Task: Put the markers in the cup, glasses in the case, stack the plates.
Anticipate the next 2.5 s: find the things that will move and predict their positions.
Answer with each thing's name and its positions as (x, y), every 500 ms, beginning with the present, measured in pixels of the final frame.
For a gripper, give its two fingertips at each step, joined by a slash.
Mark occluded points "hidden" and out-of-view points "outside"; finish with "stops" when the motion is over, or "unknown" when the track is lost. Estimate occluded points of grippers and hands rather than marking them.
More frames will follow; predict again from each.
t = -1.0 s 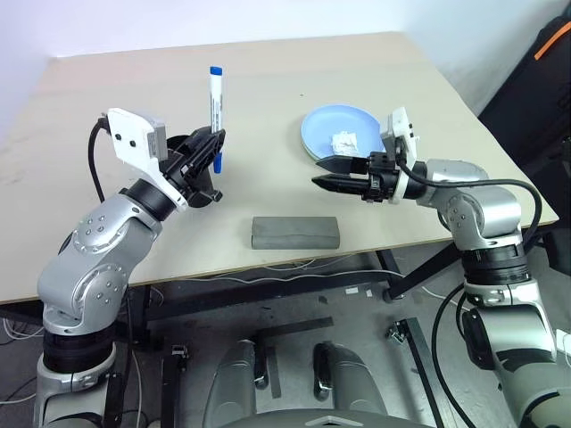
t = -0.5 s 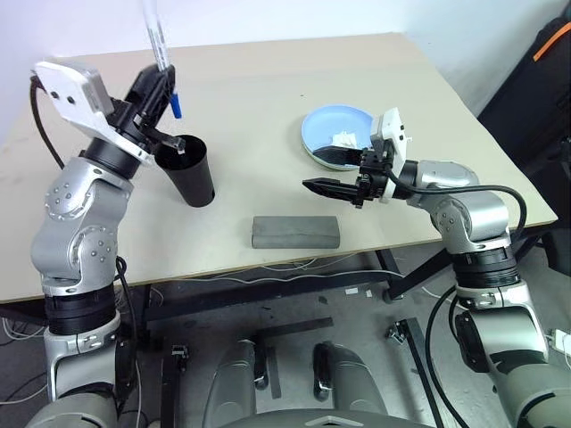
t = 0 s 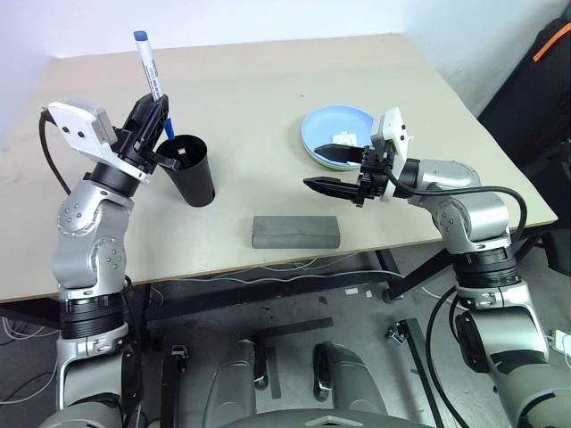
white marker with blue cap: (156, 87) (160, 105) (163, 120) (170, 143) (177, 169) (184, 184)
left gripper: (153, 94)/(166, 95) (156, 110)/(169, 112) (160, 125)/(171, 127) (144, 131)/(165, 138) (122, 136)/(157, 149) (112, 151)/(152, 169)

